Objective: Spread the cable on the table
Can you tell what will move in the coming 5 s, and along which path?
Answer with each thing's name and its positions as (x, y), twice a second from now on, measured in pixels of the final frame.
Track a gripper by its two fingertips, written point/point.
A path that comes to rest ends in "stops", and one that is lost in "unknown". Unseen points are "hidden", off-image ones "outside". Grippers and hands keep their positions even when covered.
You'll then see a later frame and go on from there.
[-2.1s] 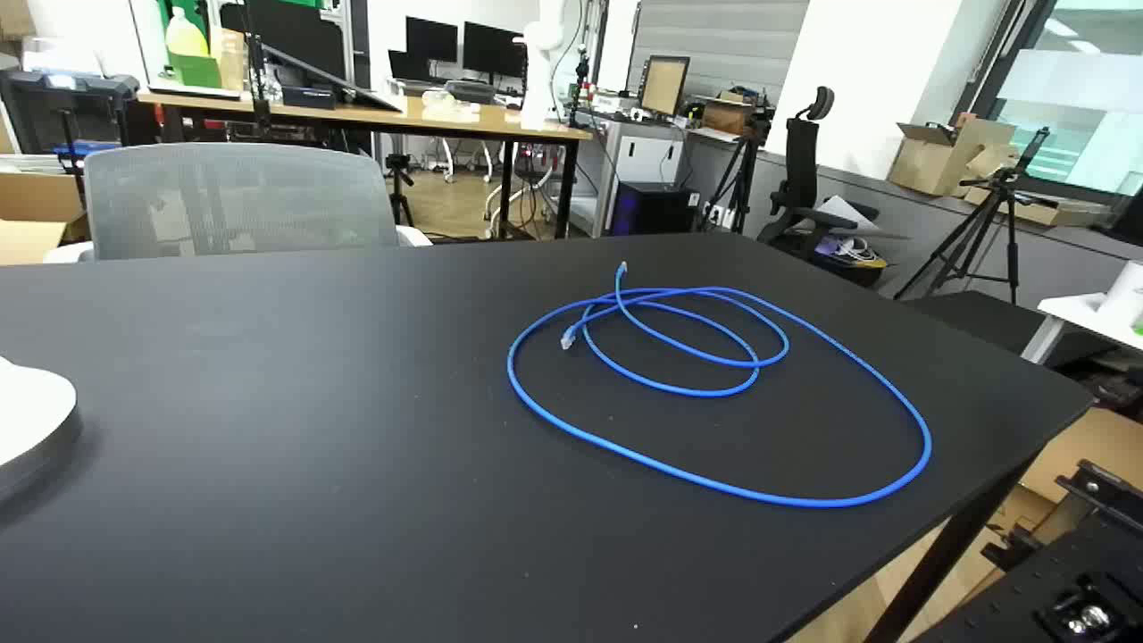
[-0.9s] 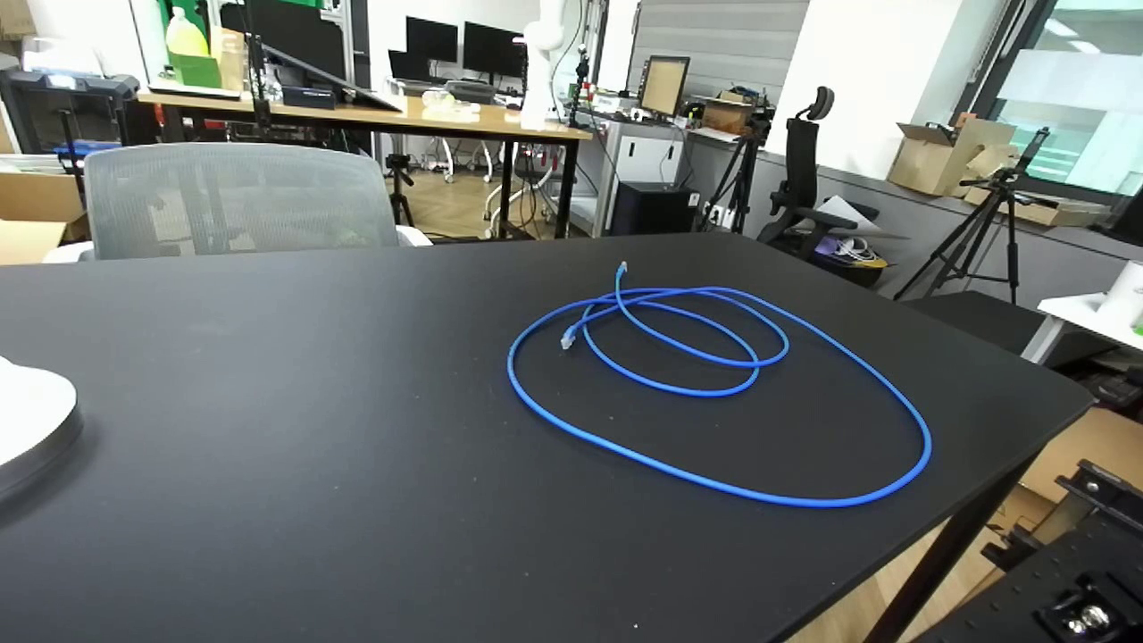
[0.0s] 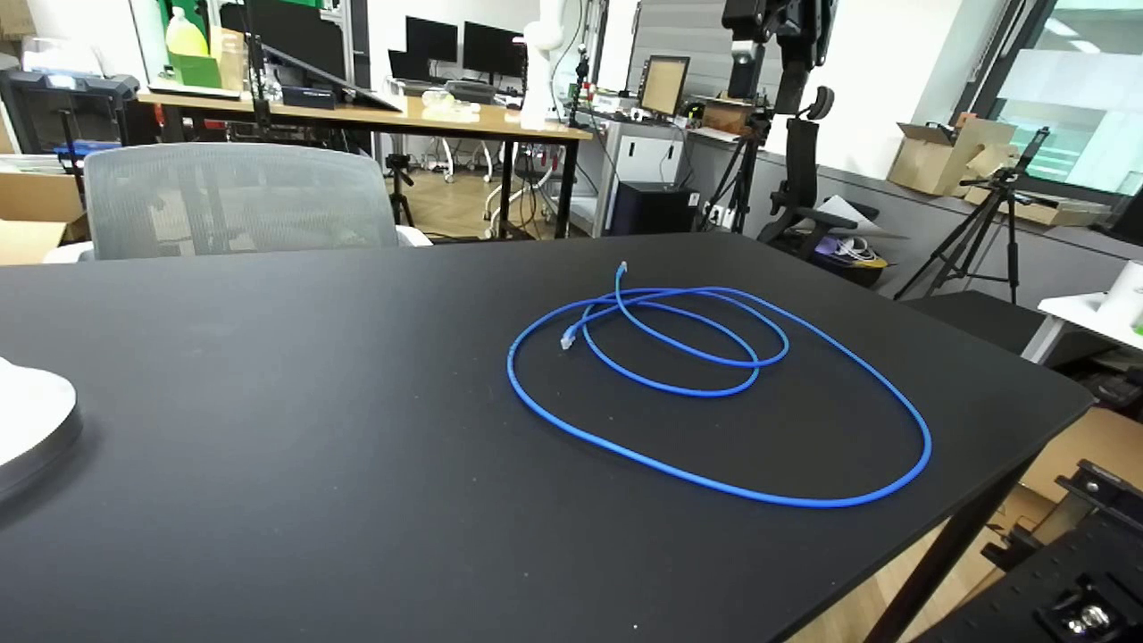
blue ethernet cable: (704, 370) (704, 370) (704, 370) (704, 370) (704, 370) (704, 370) (704, 370) (702, 365) (698, 353) (694, 340) (689, 336)
gripper: (782, 112)/(743, 98) (755, 140)/(700, 141) (754, 249)/(696, 260) (755, 330)/(699, 345) (731, 337)/(674, 351) (704, 335)/(659, 347) (677, 337)/(660, 342) (662, 294)/(658, 295) (628, 197)/(625, 198) (590, 95)/(586, 94) (586, 108)/(582, 107)

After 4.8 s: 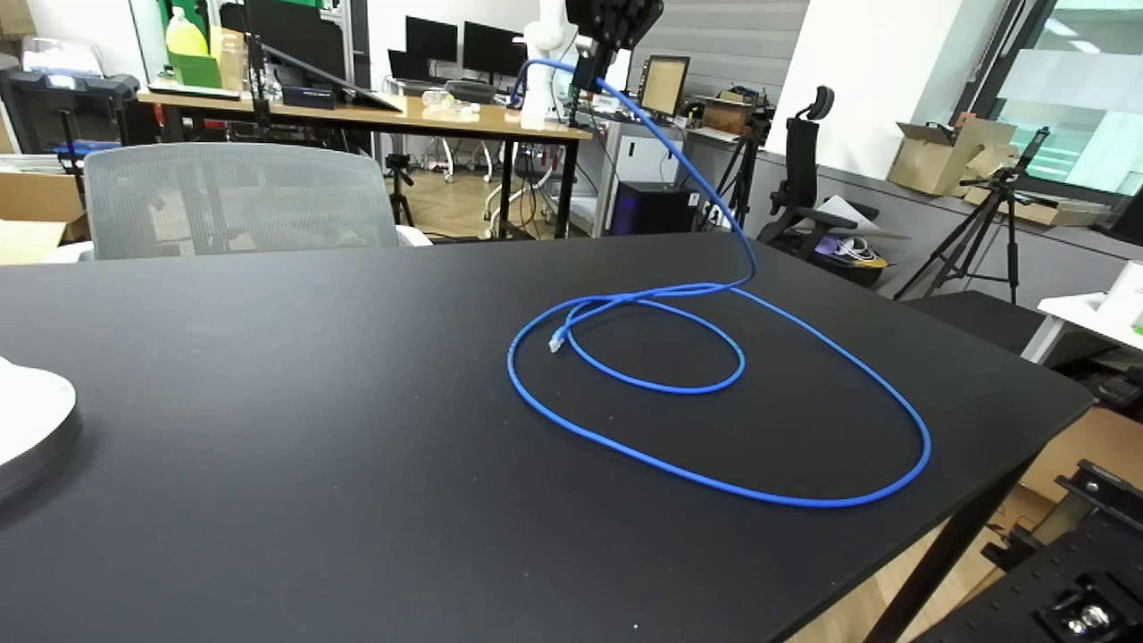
blue ethernet cable: (691, 332) (686, 343) (681, 353) (670, 359) (658, 366) (656, 377) (657, 389) stops
gripper: (588, 91)/(584, 89) (580, 153)/(577, 152) (543, 212)/(539, 212) (498, 238)/(494, 238) (492, 293)/(490, 294) (520, 314)/(519, 319) (567, 276)/(559, 278) (664, 217)/(638, 203) (710, 216)/(665, 201) (744, 229)/(693, 214) (739, 229)/(686, 214)

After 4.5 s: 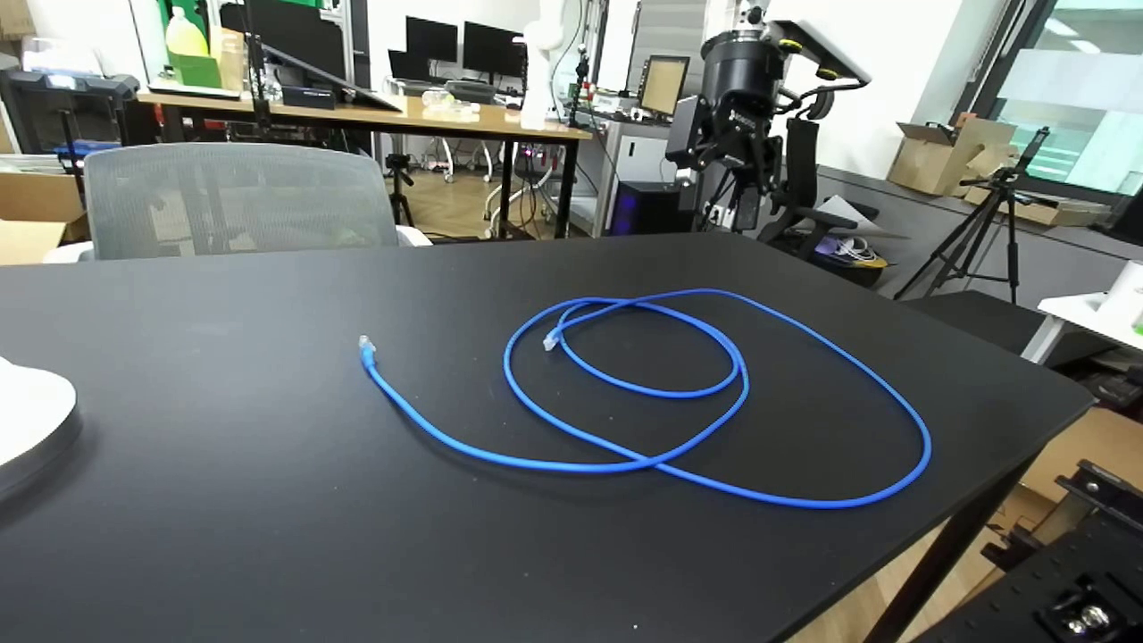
blue ethernet cable: (657, 391) (657, 391) (657, 391) (657, 391) (657, 391) (657, 391) (657, 391) (658, 390) (645, 377) (648, 372) (657, 368)
gripper: (743, 229)/(692, 214) (736, 228)/(683, 214) (703, 220)/(647, 208) (706, 231)/(648, 220) (714, 256)/(656, 242) (731, 284)/(676, 269) (721, 304)/(682, 294) (700, 299)/(690, 297) (683, 271)/(680, 269) (701, 238)/(699, 236) (776, 235)/(775, 233)

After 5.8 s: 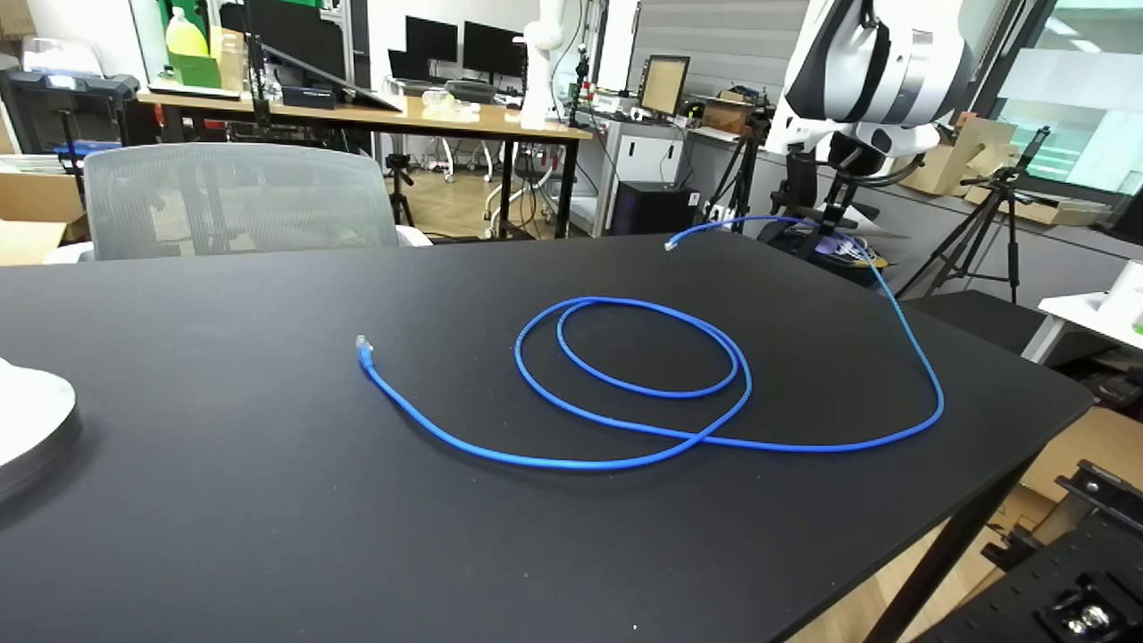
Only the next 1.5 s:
gripper: (825, 232)/(825, 230) (841, 252)/(843, 251) (825, 254)/(844, 243) (789, 241)/(811, 213)

